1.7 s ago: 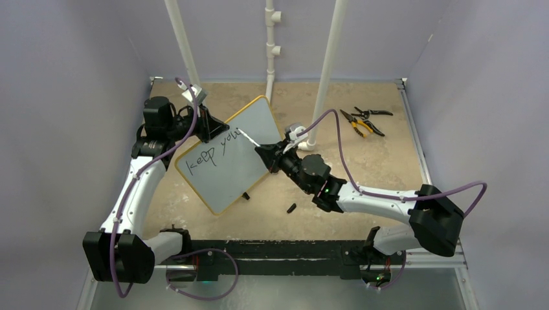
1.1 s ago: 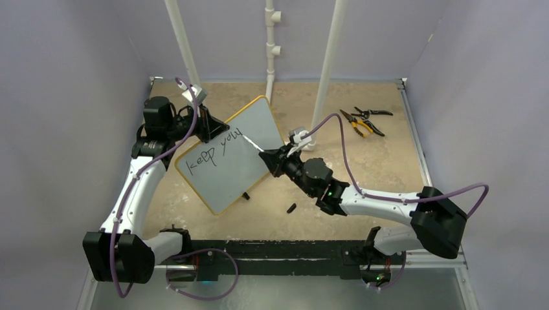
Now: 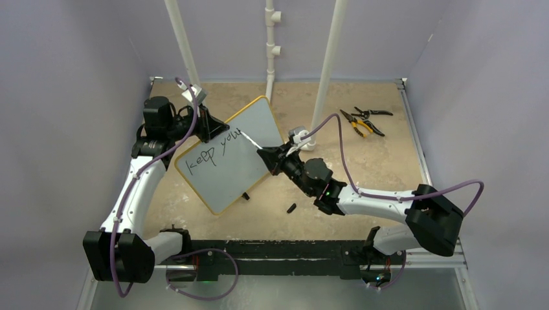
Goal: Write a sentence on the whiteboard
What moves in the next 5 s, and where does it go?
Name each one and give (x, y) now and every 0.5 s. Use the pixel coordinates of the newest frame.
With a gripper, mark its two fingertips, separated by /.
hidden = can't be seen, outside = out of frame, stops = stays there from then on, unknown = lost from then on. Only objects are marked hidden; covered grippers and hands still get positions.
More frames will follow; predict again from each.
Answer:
white marker pen: (255, 143) (254, 140) (258, 138) (276, 135) (286, 136) (280, 139) (272, 131) (269, 130) (267, 129) (269, 139) (270, 138)
robot's left gripper: (228, 125)/(229, 126) (228, 125)/(229, 126) (228, 125)/(229, 126) (224, 118)/(234, 126) (237, 99)/(247, 107) (241, 102)/(251, 109) (248, 106)/(250, 108) stops
robot's right gripper: (260, 148)/(261, 147) (259, 144)/(260, 143) (262, 142)/(263, 141) (279, 141)/(280, 140) (293, 137)/(294, 136) (287, 148)/(288, 146) (279, 137)/(280, 135) (274, 134)/(275, 133) (273, 132)/(274, 131) (274, 144)/(275, 143) (275, 141)/(276, 141)

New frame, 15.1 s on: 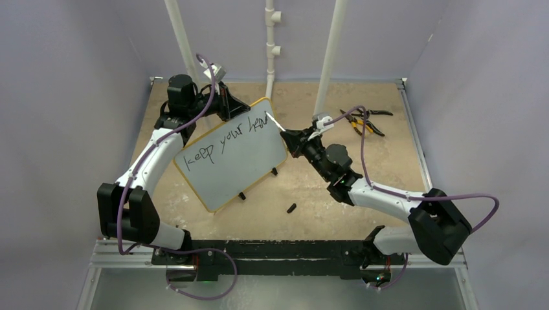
white marker pen: (279, 125) (279, 125) (280, 130) (282, 133) (284, 133) (287, 132) (293, 134) (296, 137) (272, 162) (247, 191) (228, 205)
robot's left gripper: (250, 107)/(250, 107) (250, 106)/(250, 107) (250, 106)/(250, 107) (249, 106)/(250, 107) (249, 106)/(250, 107) (250, 107)/(250, 107) (242, 98)/(250, 103) (228, 108)/(241, 116) (223, 120)/(235, 126) (229, 123)/(236, 128) (233, 123)/(235, 125)
robot's right gripper: (283, 130)/(284, 130) (283, 131)/(285, 130) (285, 136)/(286, 135) (285, 138)/(287, 137) (287, 138)/(288, 138) (294, 134)/(295, 134) (302, 139)/(303, 138) (301, 143)/(303, 142) (278, 169)/(278, 168) (254, 197)/(255, 195) (234, 208)/(235, 207)

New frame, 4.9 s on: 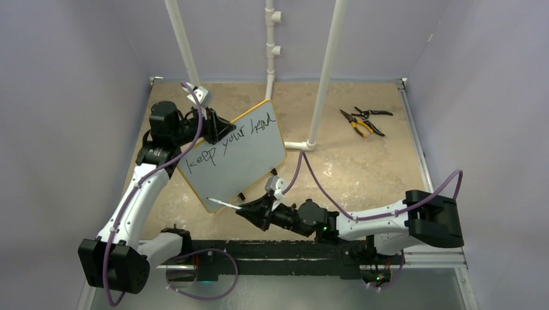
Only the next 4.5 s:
white marker pen: (230, 206) (219, 201) (220, 194) (219, 190) (223, 192) (223, 193) (222, 191) (224, 190) (226, 189) (229, 187)
robot's right gripper: (236, 209)/(237, 207) (225, 204)/(226, 202) (225, 197)/(226, 195) (224, 191)/(226, 190) (228, 195)/(229, 193) (228, 195)/(229, 194) (227, 193)/(228, 192) (228, 192)/(229, 191) (231, 194)/(233, 193) (235, 190)/(236, 189)

